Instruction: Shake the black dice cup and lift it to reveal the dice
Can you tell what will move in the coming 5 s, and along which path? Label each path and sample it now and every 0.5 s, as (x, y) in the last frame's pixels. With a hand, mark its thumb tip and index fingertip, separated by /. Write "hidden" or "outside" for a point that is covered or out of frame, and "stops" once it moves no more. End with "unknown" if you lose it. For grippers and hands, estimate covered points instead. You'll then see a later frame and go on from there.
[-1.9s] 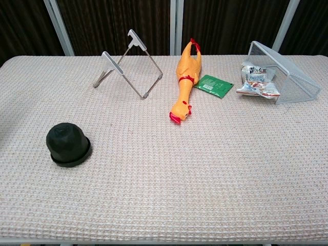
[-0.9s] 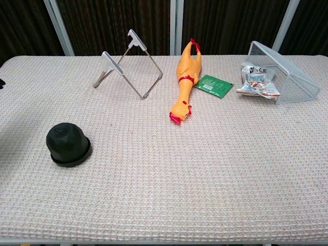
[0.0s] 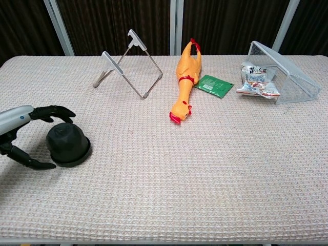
black dice cup: (67, 143) (67, 143) (68, 143) (67, 143) (67, 140) (65, 132) (63, 37) (62, 13) hidden (56, 78) (62, 57)
black round dice tray: (71, 151) (71, 151) (71, 151) (71, 151) (71, 148) (69, 140) (68, 44) (66, 19) hidden (59, 90) (64, 68)
silver and black robot hand: (56, 167)/(76, 115) (65, 171)/(85, 121) (68, 172)/(88, 123) (70, 169)/(88, 124) (71, 165)/(87, 124) (69, 156)/(84, 122) (64, 63)/(84, 26) (61, 36)/(82, 1) outside (56, 102)/(70, 69) (61, 81)/(75, 48)

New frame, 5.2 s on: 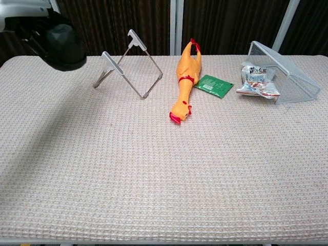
black dice cup: (65, 45) (91, 46) (51, 37) (102, 29) (74, 19) (108, 42) (65, 48) (88, 81) (68, 56) (71, 79) (95, 115)
black round dice tray: (67, 55) (93, 57) (54, 47) (105, 43) (77, 31) (113, 57) (70, 60) (94, 93) (72, 67) (76, 90) (99, 124)
silver and black robot hand: (64, 69)/(78, 36) (88, 74)/(109, 36) (51, 60)/(65, 29) (100, 61)/(122, 18) (73, 46)/(89, 12) (108, 79)/(129, 27) (66, 77)/(83, 41) (88, 115)/(114, 74) (69, 83)/(85, 49) (73, 106)/(88, 72) (98, 142)/(114, 107)

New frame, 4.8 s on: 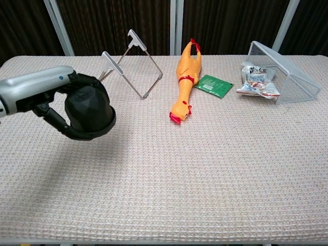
black dice cup: (89, 109) (105, 123) (114, 133) (116, 136) (116, 136) (116, 136) (117, 133) (111, 120) (91, 101) (90, 112) (90, 116)
black round dice tray: (94, 119) (108, 131) (117, 141) (118, 144) stops
silver and black robot hand: (92, 138)/(109, 102) (107, 147)/(122, 115) (111, 151)/(130, 106) (109, 150)/(131, 97) (110, 150)/(132, 100) (115, 147)/(135, 106) (118, 141)/(136, 106) (112, 127)/(129, 94) (93, 106)/(106, 78) (85, 105)/(96, 69) (42, 66)/(46, 15)

